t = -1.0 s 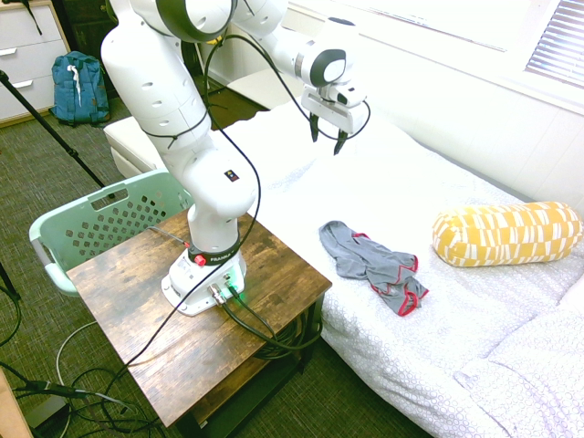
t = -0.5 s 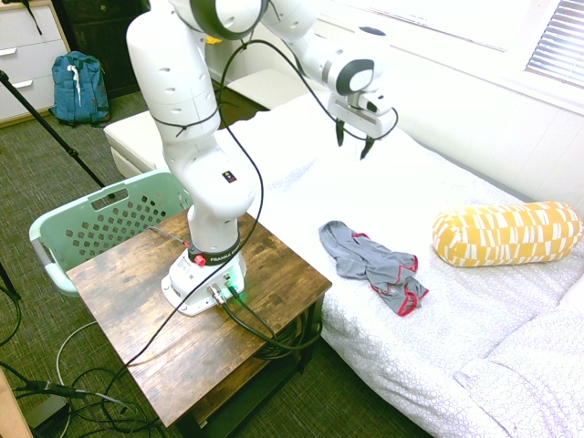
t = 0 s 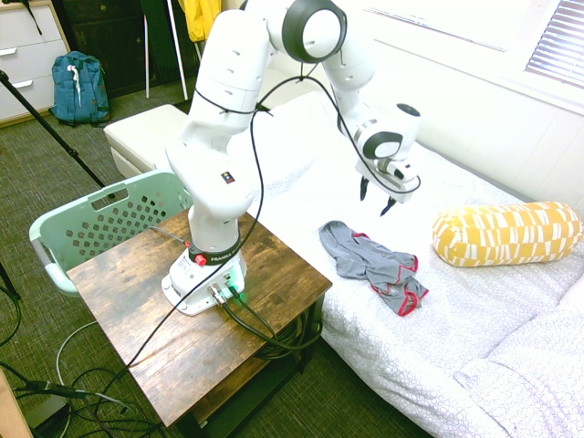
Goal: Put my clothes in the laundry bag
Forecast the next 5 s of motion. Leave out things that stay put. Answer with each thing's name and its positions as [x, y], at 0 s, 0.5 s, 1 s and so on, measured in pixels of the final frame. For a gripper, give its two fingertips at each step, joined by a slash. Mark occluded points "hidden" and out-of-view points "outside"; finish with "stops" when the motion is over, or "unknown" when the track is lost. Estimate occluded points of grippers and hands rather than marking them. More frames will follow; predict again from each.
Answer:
gray garment with red trim: [375, 266] [375, 266] [375, 266] [375, 266] [376, 266] [377, 266] [377, 254] [361, 217] [297, 166] [188, 152] [169, 164]
white robot gripper with black fingers: [361, 201]/[381, 216] [357, 238]/[377, 255] [341, 254]/[360, 268] [343, 253]/[360, 266] [348, 252]/[360, 261] [353, 252]/[360, 256] [367, 220]/[371, 224] [355, 167]/[360, 170] [288, 115]/[293, 117] [182, 112]/[188, 114] [166, 124]/[172, 126]

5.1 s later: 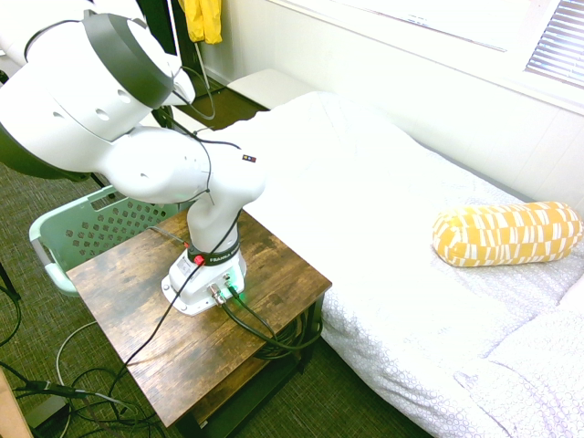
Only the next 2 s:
gray garment with red trim: [167, 165] [152, 178] [150, 189] hidden hidden
white robot gripper with black fingers: [164, 126]/[170, 128] [145, 137]/[154, 140] [134, 145]/[154, 148] [132, 140]/[166, 146] [221, 120]/[250, 126]

